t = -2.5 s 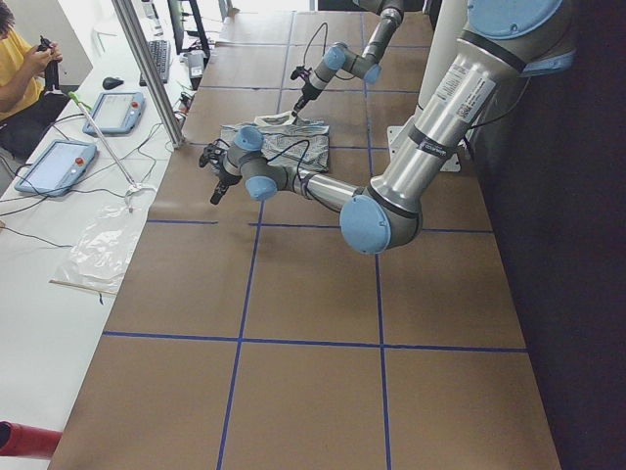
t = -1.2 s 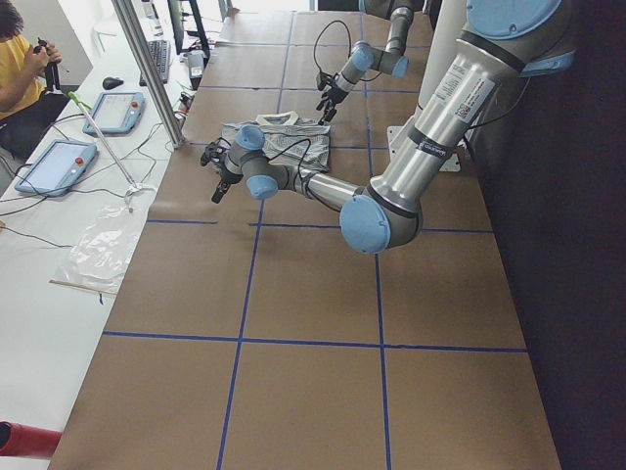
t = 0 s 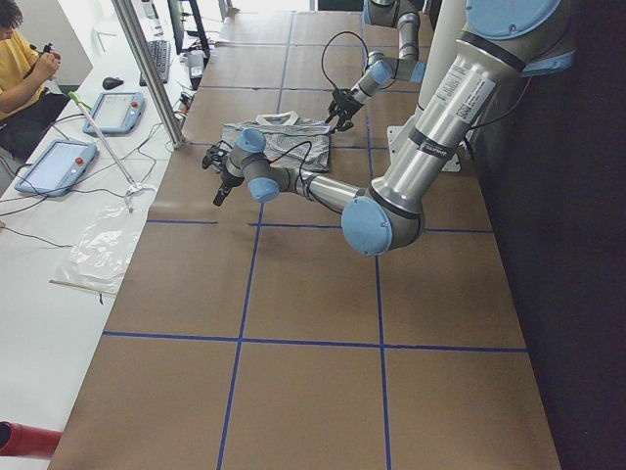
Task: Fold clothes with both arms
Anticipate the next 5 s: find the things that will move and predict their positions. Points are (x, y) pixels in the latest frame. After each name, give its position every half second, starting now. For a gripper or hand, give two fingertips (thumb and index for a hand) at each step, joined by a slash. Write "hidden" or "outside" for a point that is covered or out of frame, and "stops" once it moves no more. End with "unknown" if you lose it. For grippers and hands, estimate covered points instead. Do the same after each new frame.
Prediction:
robot's right gripper: (331, 134)/(326, 124) (331, 134)/(327, 126) (330, 133)/(327, 128) (328, 131)/(327, 128) (325, 128)/(325, 128) (323, 125)/(323, 125) (328, 117)/(328, 117) (331, 119)/(328, 110) (311, 117)/(308, 106) (291, 126)/(290, 122) (286, 127)/(285, 123)

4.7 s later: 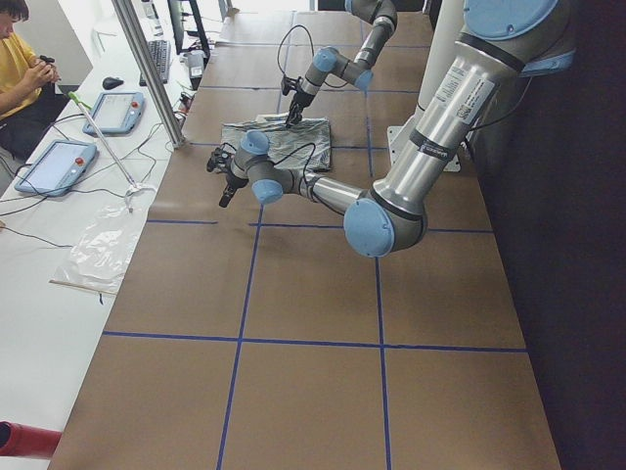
hand on the left: (44, 63)/(52, 67) (44, 64)/(52, 68) (45, 66)/(53, 70) (46, 66)/(54, 69) (47, 65)/(55, 68) (48, 64)/(56, 68) (45, 60)/(52, 64) (40, 55)/(47, 59) (35, 51)/(42, 56) stops
hand on the right: (50, 64)/(57, 69) (49, 60)/(57, 62) (49, 57)/(57, 56) (48, 54)/(56, 53) (47, 52)/(56, 52) (47, 53)/(55, 51) (46, 52)/(54, 52) (46, 51)/(53, 52) (44, 51)/(50, 53) stops
robot's left gripper: (223, 206)/(233, 188) (223, 206)/(233, 188) (223, 206)/(233, 188) (223, 206)/(233, 188) (224, 205)/(234, 187) (225, 202)/(234, 184) (244, 186)/(251, 166) (291, 170)/(293, 149) (313, 166)/(310, 152) (318, 167)/(315, 154) (320, 172)/(317, 158)
robot's right gripper: (288, 128)/(288, 124) (286, 127)/(285, 122) (286, 126)/(285, 123) (285, 124)/(285, 124) (288, 118)/(288, 118) (289, 116)/(288, 112) (292, 108)/(290, 98) (304, 94)/(304, 89) stops

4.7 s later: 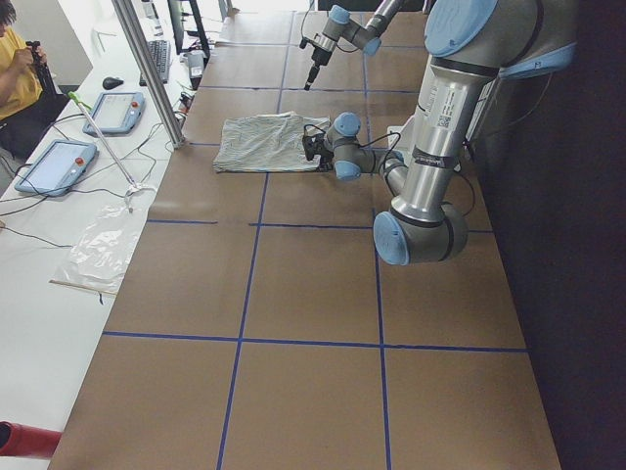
black handheld device: (42, 68) (50, 68) (54, 70) (55, 72) stops
hand on the left: (27, 49)/(34, 55) (34, 48)/(41, 55) (40, 54)/(47, 61) (42, 58)/(49, 65) (41, 58)/(48, 63) (40, 57)/(47, 62) (41, 57)/(47, 63) (41, 58)/(47, 64) (44, 59)/(51, 64) stops
hand on the right: (37, 50)/(43, 53) (42, 54)/(48, 57) (46, 58)/(53, 62) (48, 60)/(54, 64) (47, 60)/(53, 64) (46, 60)/(52, 64) (46, 60)/(53, 64) (47, 61)/(54, 65) (49, 61)/(56, 65) stops
robot's right gripper: (306, 91)/(308, 87) (306, 92)/(308, 87) (306, 91)/(308, 87) (306, 92)/(308, 87) (306, 93)/(309, 88) (310, 108)/(316, 104) (322, 120)/(328, 113) (325, 123)/(332, 117) (321, 127)/(327, 120) stops

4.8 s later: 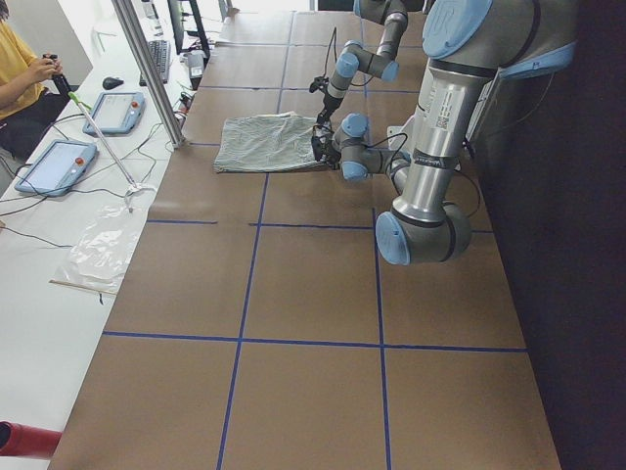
striped shirt: (275, 143) (275, 143) (275, 143) (279, 142) (283, 140) (300, 143) (309, 145) (306, 146) stops
black handheld device: (58, 75) (57, 75) (56, 75) (57, 75) (59, 74) (53, 68) (51, 64) (52, 62) (56, 67) (60, 72) (61, 74)
hand on the left: (49, 60)/(57, 65) (45, 60)/(53, 66) (42, 60)/(49, 66) (45, 66)/(52, 73) (49, 74)/(58, 81) (48, 74)/(56, 79) (49, 72)/(57, 76) (53, 70)/(61, 75) (60, 75)/(69, 79) (63, 78)/(73, 81) (61, 72)/(71, 78)
hand on the right: (53, 62)/(60, 65) (51, 61)/(58, 64) (49, 61)/(56, 63) (51, 62)/(58, 63) (53, 63)/(60, 64) (53, 53)/(62, 54) (53, 46)/(61, 46) (50, 42)/(59, 41) (51, 47)/(60, 46) (54, 54)/(63, 53) (55, 56)/(65, 57)
robot's left gripper: (326, 162)/(326, 161) (326, 163)/(326, 162) (326, 162)/(326, 162) (328, 157)/(328, 156) (341, 127)/(341, 126) (353, 117)/(353, 116) (340, 121)/(340, 120) (317, 128)/(317, 127) (292, 148)/(292, 147) (286, 159)/(286, 158) (286, 160)/(286, 159)
robot's right gripper: (320, 129)/(326, 122) (320, 129)/(326, 123) (322, 127)/(323, 126) (322, 125)/(322, 124) (336, 102)/(336, 102) (352, 92)/(352, 92) (337, 95)/(338, 94) (319, 105)/(319, 105) (303, 118)/(304, 117) (297, 120)/(298, 120) (293, 123)/(294, 122)

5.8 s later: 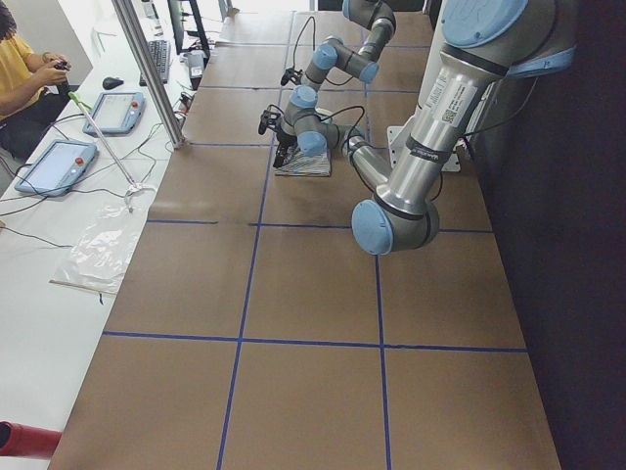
black handheld device: (62, 76) (60, 76) (59, 75) (58, 74) (54, 76) (49, 78) stops
hand on the left: (57, 63)/(66, 71) (56, 63)/(65, 71) (55, 63)/(63, 70) (54, 63)/(62, 70) (49, 62)/(58, 68) (45, 63)/(53, 70) (40, 72)/(48, 79) (41, 67)/(49, 73) stops
hand on the right: (57, 58)/(67, 62) (54, 57)/(64, 59) (51, 56)/(60, 57) (48, 55)/(56, 55) (46, 58)/(53, 59) (45, 64)/(53, 66) (48, 75)/(55, 79) stops
robot's left gripper: (275, 167)/(280, 150) (275, 167)/(281, 149) (276, 167)/(281, 149) (277, 169)/(282, 150) (287, 167)/(290, 150) (295, 167)/(298, 150) (290, 170)/(292, 153) (266, 180)/(269, 164) (242, 182)/(248, 166) (236, 183)/(246, 166) (237, 184)/(246, 167)
robot's right gripper: (291, 126)/(298, 115) (301, 137)/(305, 122) (282, 131)/(286, 115) (260, 112)/(265, 97) (258, 110)/(262, 96) (258, 109)/(263, 96) (259, 109)/(263, 95) (260, 110)/(264, 97) (263, 111)/(267, 99) (289, 116)/(293, 104) (317, 117)/(320, 105)

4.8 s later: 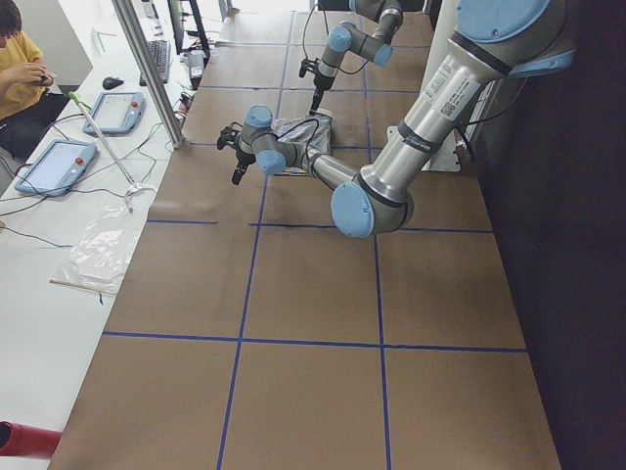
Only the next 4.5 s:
hand on the left: (39, 65)/(48, 71) (40, 65)/(49, 72) (42, 65)/(50, 73) (43, 66)/(51, 74) (40, 68)/(47, 76) (36, 70)/(43, 78) (33, 72)/(40, 79) (30, 73)/(37, 80) (32, 76)/(39, 83) (34, 80)/(40, 86)
robot's left gripper: (236, 184)/(246, 167) (237, 184)/(246, 167) (237, 185)/(246, 168) (237, 185)/(246, 168) (238, 185)/(247, 168) (243, 187)/(252, 169) (239, 189)/(253, 172) (234, 209)/(254, 193) (269, 272)/(283, 243) (287, 327)/(301, 295)
robot's right gripper: (311, 115)/(315, 103) (321, 121)/(324, 108) (323, 125)/(325, 112) (324, 128)/(326, 115) (322, 127)/(325, 114) (307, 101)/(308, 90) (292, 54)/(290, 42) (305, 20)/(302, 10) (328, 13)/(328, 4) (335, 14)/(337, 7)

